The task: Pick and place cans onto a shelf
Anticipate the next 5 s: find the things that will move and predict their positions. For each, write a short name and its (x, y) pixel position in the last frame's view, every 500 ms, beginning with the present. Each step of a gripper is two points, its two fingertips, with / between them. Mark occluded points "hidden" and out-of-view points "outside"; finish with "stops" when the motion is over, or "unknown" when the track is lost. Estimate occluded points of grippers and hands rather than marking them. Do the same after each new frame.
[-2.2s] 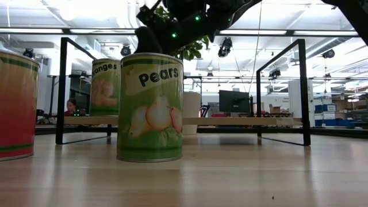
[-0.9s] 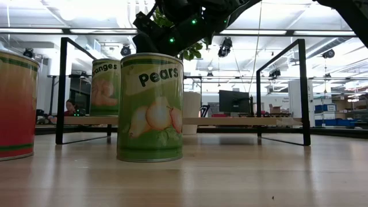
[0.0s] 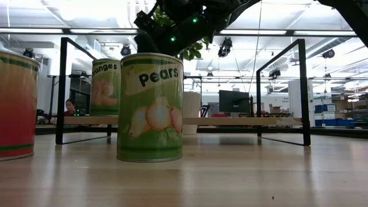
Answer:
red-orange can: (14, 105) (14, 105) (14, 105) (14, 105) (14, 105) (14, 105) (14, 105) (14, 105) (22, 71) (29, 37) (112, 18)
robot's left gripper: outside outside outside outside outside outside outside/(17, 49) outside/(35, 58) outside/(22, 83) outside/(19, 9) outside
robot's right gripper: (127, 70)/(127, 70) (145, 29)/(145, 29) outside outside outside outside outside outside outside outside outside

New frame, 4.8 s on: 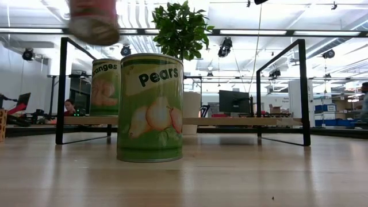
red-orange can: (94, 15) (148, 24) (160, 59) hidden hidden hidden hidden hidden hidden hidden hidden
robot's left gripper: outside (140, 14)/(160, 1) (153, 52)/(169, 48) (145, 77)/(160, 76) (147, 79)/(165, 78) (146, 85)/(165, 84) (147, 86)/(165, 85) (148, 86)/(167, 84) (148, 84)/(169, 82) (159, 59)/(174, 53) (166, 65)/(166, 65)

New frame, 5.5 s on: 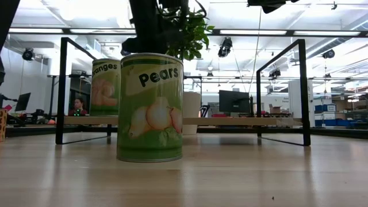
robot's left gripper: (159, 80)/(159, 80) (153, 85)/(153, 85) (141, 85)/(141, 85) (134, 85)/(134, 85) (133, 84)/(133, 84) (134, 81)/(134, 81) (143, 50)/(143, 50) (145, 62)/(145, 62) (130, 76)/(130, 76) (154, 45)/(154, 45) outside

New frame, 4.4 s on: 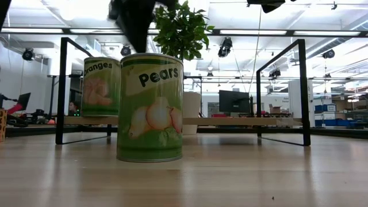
green Pears can: (150, 108) (150, 108) (150, 108) (150, 108) (150, 108) (150, 108) (149, 108) (145, 107) (142, 107) (153, 88) (163, 56)
robot's left gripper: (140, 64)/(140, 64) outside outside outside (78, 6)/(78, 6) (77, 42)/(77, 42) (94, 50)/(94, 50) (103, 54)/(103, 54) (109, 53)/(109, 53) outside outside
robot's right gripper: outside outside outside (215, 6)/(215, 6) (211, 51)/(211, 51) (203, 83)/(199, 86) (179, 77)/(172, 84) (162, 61)/(161, 73) (160, 63)/(160, 75) (168, 36)/(167, 55) (168, 27)/(181, 40)

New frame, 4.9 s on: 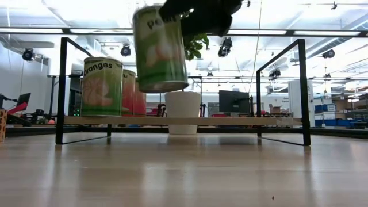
green Pears can: (160, 49) (173, 80) (175, 86) (177, 88) (177, 88) (170, 87) (162, 86) (162, 86) stops
robot's right gripper: (166, 16)/(175, 34) (170, 53)/(188, 60) (176, 61)/(193, 68) (175, 54)/(195, 64) (209, 52)/(216, 56) (203, 80)/(203, 80) (189, 71)/(189, 71) (190, 69)/(190, 69) (177, 80)/(177, 80) (190, 88)/(190, 88) (190, 75)/(190, 75)

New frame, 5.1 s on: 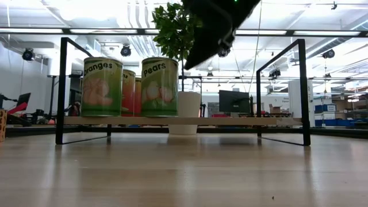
green Oranges can: (102, 87) (102, 87) (102, 87) (103, 87) (107, 86) (109, 86) stops
robot's left gripper: outside outside (116, 31)/(116, 31) (107, 61)/(107, 61) (112, 68)/(112, 68) (116, 58)/(116, 58) (114, 67)/(114, 67) (118, 61)/(118, 61) (126, 57)/(126, 57) (122, 73)/(122, 73) (124, 75)/(124, 75)
robot's right gripper: (188, 66)/(188, 66) (202, 30)/(202, 30) (226, 3)/(226, 3) (241, 11)/(241, 11) (241, 9)/(241, 10) (242, 9)/(242, 9) (242, 10)/(242, 10) (242, 10)/(242, 10) (243, 10)/(243, 11) (244, 13)/(244, 13) (244, 13)/(244, 13)

